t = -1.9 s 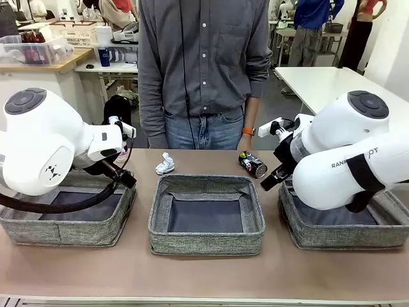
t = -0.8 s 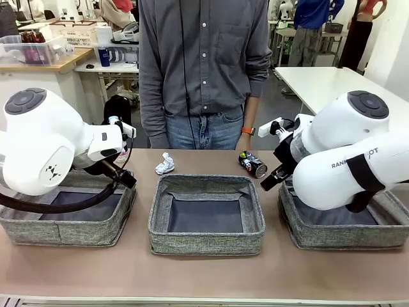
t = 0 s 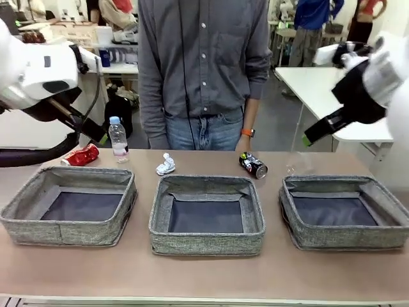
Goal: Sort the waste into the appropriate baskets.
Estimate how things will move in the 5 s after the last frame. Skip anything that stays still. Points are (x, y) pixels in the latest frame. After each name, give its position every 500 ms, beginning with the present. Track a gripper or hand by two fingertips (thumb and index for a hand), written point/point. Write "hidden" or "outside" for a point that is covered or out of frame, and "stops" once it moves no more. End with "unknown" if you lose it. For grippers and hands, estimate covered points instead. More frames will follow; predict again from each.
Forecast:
hand on the right: (236, 159)/(240, 168) (235, 159)/(239, 168) (235, 159)/(239, 168) (235, 159)/(239, 168) (234, 154)/(238, 162) (231, 133)/(235, 141) (233, 120)/(250, 138) stops
robot's left gripper: (101, 140)/(74, 123) (110, 140)/(86, 124) (85, 136)/(85, 143) (66, 118)/(67, 140) (68, 126)/(68, 145) stops
robot's right gripper: (333, 127)/(304, 140) (329, 136)/(301, 141) (355, 121)/(350, 87) (344, 127)/(344, 89) (355, 125)/(357, 83) (354, 125)/(356, 83) (354, 125)/(356, 83) (355, 125)/(356, 83) (339, 135)/(328, 102) (279, 143)/(252, 144) (288, 146)/(260, 152)

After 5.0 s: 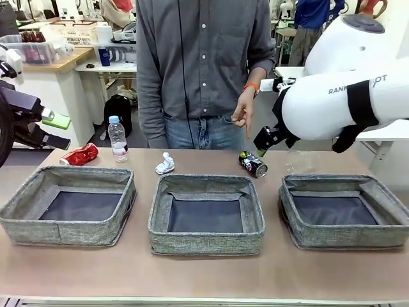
black drink can: (253, 164) (253, 164) (253, 164) (253, 164) (253, 164) (253, 164) (254, 165) (259, 161) (281, 150) (291, 155) (291, 153)
hand on the right: (232, 120)/(249, 139) (231, 120)/(247, 139) (231, 120)/(247, 138) (231, 120)/(247, 139) (230, 121)/(246, 139) (229, 121)/(245, 140) (229, 121)/(245, 140) (227, 123)/(239, 139) (221, 132)/(220, 141) (225, 149)/(227, 158) (228, 159)/(231, 168)
robot's right gripper: (288, 146)/(260, 152) (289, 148)/(263, 156) (273, 159)/(251, 166) (265, 157)/(244, 164) (263, 159)/(242, 165) (261, 161)/(245, 165) (258, 162)/(248, 165) (260, 162)/(250, 164) (287, 144)/(275, 144) (302, 144)/(289, 146) (302, 152)/(288, 155)

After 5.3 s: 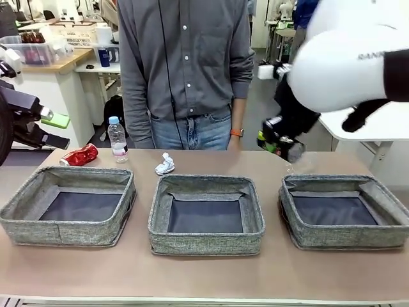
black drink can: (281, 146) (253, 104) (230, 66) (221, 45) (217, 38) (216, 39) (216, 39) (216, 39) (216, 39) (216, 39) (164, 71)
hand on the left: outside outside outside outside outside outside outside (167, 127)/(159, 135) (138, 143)/(111, 157) stops
hand on the right: (228, 159)/(231, 168) (232, 159)/(236, 168) (237, 159)/(240, 168) stops
robot's left gripper: (67, 125)/(68, 144) (67, 125)/(68, 144) (67, 125)/(68, 143) (67, 124)/(68, 143) (67, 124)/(68, 143) (67, 124)/(68, 143) (67, 124)/(68, 143) (67, 124)/(68, 143) (67, 124)/(68, 143) (67, 124)/(68, 143) (39, 141)/(35, 153)
robot's right gripper: (285, 144)/(271, 147) (253, 105)/(232, 104) (237, 70)/(213, 67) (229, 43)/(205, 37) (228, 48)/(203, 43) (228, 48)/(203, 43) (228, 48)/(203, 43) (228, 48)/(203, 43) (228, 48)/(203, 43) (228, 48)/(203, 43) (185, 70)/(162, 67)

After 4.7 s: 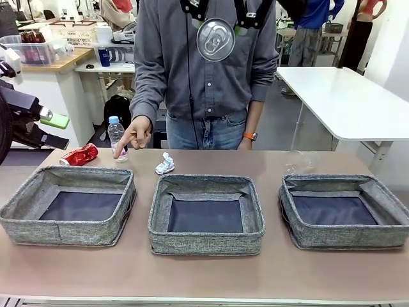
black drink can: (216, 39) (130, 92) (70, 159) (69, 170) (73, 178) (90, 181) (91, 186) (95, 205) stops
hand on the left: (141, 143)/(116, 158) (139, 143)/(114, 157) (139, 143)/(114, 158) outside outside outside outside outside outside outside (153, 162)/(147, 170)
robot's left gripper: (67, 125)/(67, 144) outside outside outside stops
robot's right gripper: (226, 49)/(202, 43) (139, 94)/(117, 92) (77, 154)/(57, 155) (75, 153)/(55, 154) (79, 175)/(62, 179) (92, 172)/(76, 176) (95, 173)/(74, 179) (105, 168)/(70, 176) (113, 168)/(78, 176) (188, 165)/(153, 168) (223, 170)/(188, 171)

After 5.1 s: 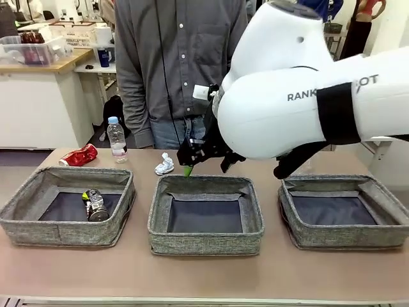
hand on the left: (153, 162)/(147, 170) (162, 161)/(157, 169) (168, 161)/(163, 169) (170, 159)/(165, 168) (170, 159)/(165, 168) (170, 158)/(165, 165) (173, 149)/(167, 152) (168, 140)/(157, 143) (160, 131)/(143, 136) (153, 122)/(130, 128) (153, 122)/(130, 128)
robot's left gripper: outside (5, 158)/(1, 178) (62, 120)/(69, 157) (64, 118)/(72, 155) (62, 116)/(71, 153) (62, 116)/(71, 153) (62, 116)/(71, 153) (62, 116)/(71, 153) (62, 116)/(71, 153) (62, 117)/(70, 153) (51, 102)/(69, 116)
robot's right gripper: (222, 170)/(186, 171) (250, 166)/(220, 147) (312, 169)/(302, 131) (330, 170)/(326, 133) stops

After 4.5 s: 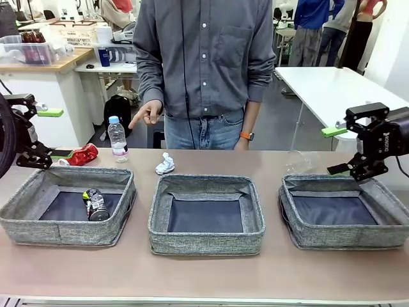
robot's left gripper: (62, 117)/(70, 153) (51, 102)/(69, 116) (61, 95)/(70, 101) (62, 95)/(69, 96) (83, 129)/(85, 123) (98, 148)/(101, 141) (106, 149)/(106, 139) (113, 147)/(112, 136) (122, 146)/(121, 135) (125, 146)/(124, 137) (126, 144)/(126, 140)

